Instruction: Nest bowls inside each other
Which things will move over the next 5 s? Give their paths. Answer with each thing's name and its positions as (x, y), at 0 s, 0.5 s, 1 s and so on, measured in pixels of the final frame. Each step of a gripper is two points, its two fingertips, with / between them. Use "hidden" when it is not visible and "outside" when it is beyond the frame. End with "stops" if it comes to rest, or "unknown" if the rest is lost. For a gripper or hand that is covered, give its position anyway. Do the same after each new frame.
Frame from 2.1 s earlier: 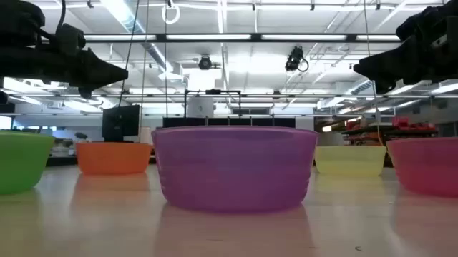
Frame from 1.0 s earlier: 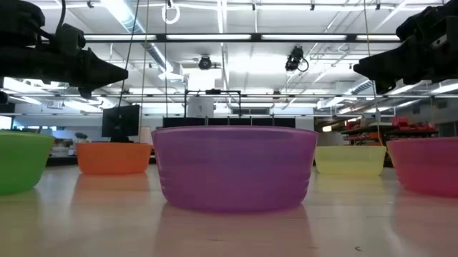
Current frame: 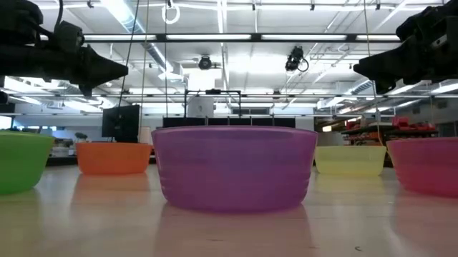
robot's left gripper: (128, 73)/(128, 70) (128, 70)/(128, 68) (127, 66)/(127, 64) (129, 58)/(128, 56) (139, 64)/(138, 62) (139, 66)/(139, 64) (143, 78)/(143, 76) (143, 78)/(143, 77) stops
robot's right gripper: (358, 65)/(353, 70) (358, 64)/(353, 69) (357, 50)/(352, 57) (346, 54)/(345, 62) (341, 95)/(344, 98) (354, 118)/(358, 121) (358, 123)/(362, 126) (355, 123)/(360, 126) (354, 125)/(358, 128) (359, 143)/(363, 145) (357, 147)/(361, 149)

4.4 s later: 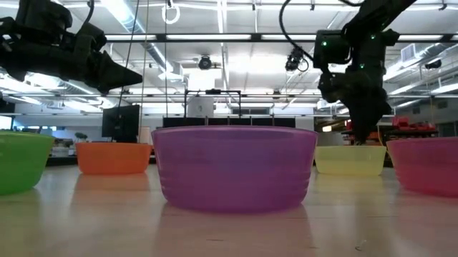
yellow bowl: (350, 161) (351, 161) (352, 161) (349, 160) (345, 159) (341, 158) (291, 101) (268, 108) hidden hidden hidden
robot's right gripper: (358, 139)/(363, 141) (358, 150)/(362, 152) (361, 147)/(366, 148) (360, 158)/(364, 159) (353, 159)/(354, 159) (344, 153)/(344, 153) (300, 104)/(300, 104) (277, 109)/(277, 109) (253, 123)/(253, 123) (264, 143)/(264, 143) (265, 145)/(265, 145)

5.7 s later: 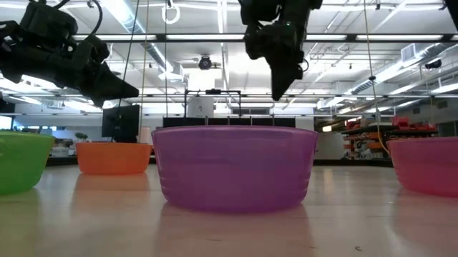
orange bowl: (114, 158) (114, 158) (114, 158) (114, 158) (114, 158) (114, 158) (114, 158) (122, 153) (157, 117) (190, 72) (231, 89)
robot's left gripper: (138, 96)/(138, 94) (132, 107)/(132, 106) (127, 107)/(127, 105) (99, 129)/(100, 128) (108, 133)/(109, 131) (108, 138)/(111, 135) (101, 160)/(103, 159) (120, 149)/(121, 148) (154, 116)/(154, 116) (187, 80)/(187, 80) (226, 95)/(226, 95)
robot's right gripper: (276, 97)/(277, 99) (322, 117)/(322, 118) (322, 117)/(322, 118) (325, 116)/(324, 116) (322, 116)/(322, 116) (318, 115)/(318, 116) (317, 115)/(317, 116) (317, 116)/(317, 116) (331, 114)/(330, 114) (367, 124)/(366, 125) (382, 123)/(382, 123)

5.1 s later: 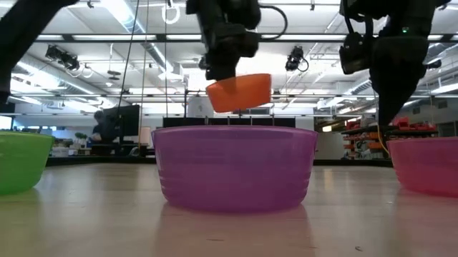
orange bowl: (240, 93) (250, 113) (253, 122) (255, 133) (255, 138) hidden hidden hidden hidden hidden hidden
robot's left gripper: (233, 96)/(233, 96) (249, 116)/(249, 116) (247, 126)/(247, 126) (244, 140)/(244, 140) (246, 140)/(246, 140) (247, 140)/(247, 140) (240, 131)/(243, 127) (222, 114)/(223, 110) (222, 91)/(222, 87) (231, 25)/(232, 20) (248, 14)/(248, 10)
robot's right gripper: (384, 126)/(384, 126) (385, 125)/(384, 125) (383, 124)/(382, 124) (380, 123)/(380, 123) (379, 123)/(379, 123) (379, 123)/(379, 123) (378, 122)/(378, 123) (379, 122)/(379, 123) (381, 123)/(381, 123) (368, 118)/(368, 118) (353, 108)/(353, 109)

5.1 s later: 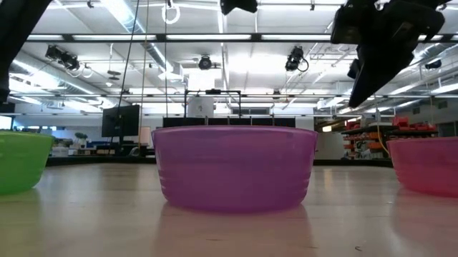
robot's left gripper: (255, 9)/(255, 5) (280, 21)/(279, 18) (242, 23)/(241, 20) outside outside outside outside (118, 48)/(118, 46) (63, 81)/(64, 80) (20, 106)/(19, 104) outside
robot's right gripper: (353, 106)/(353, 106) (359, 98)/(358, 98) (361, 95)/(360, 96) (361, 95)/(360, 96) (360, 94)/(359, 95) (357, 91)/(356, 92) (354, 89)/(353, 89) (356, 90)/(356, 91) (363, 96)/(362, 97) (367, 98)/(367, 99) (368, 99)/(367, 100)

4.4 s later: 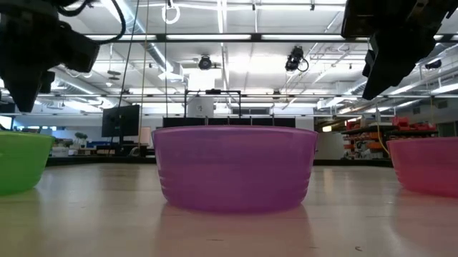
green bowl: (1, 162) (1, 162) (5, 163) (9, 163) (13, 163) (23, 162) (59, 138) (118, 97) (173, 69) (214, 59) (232, 78)
robot's left gripper: (24, 111)/(23, 110) outside outside outside (10, 142)/(8, 139) (8, 160)/(7, 159) (59, 152)/(59, 152) (142, 87)/(142, 87) (187, 58)/(187, 58) (203, 76)/(203, 76) (224, 88)/(224, 88)
robot's right gripper: (367, 98)/(367, 98) (368, 99)/(367, 99) (368, 100)/(368, 100) (367, 100)/(366, 100) (367, 100)/(366, 100) (366, 100)/(366, 100) (364, 100)/(364, 100) (364, 100)/(363, 100) (363, 100)/(363, 100) (357, 101)/(356, 102) (357, 102)/(356, 103)

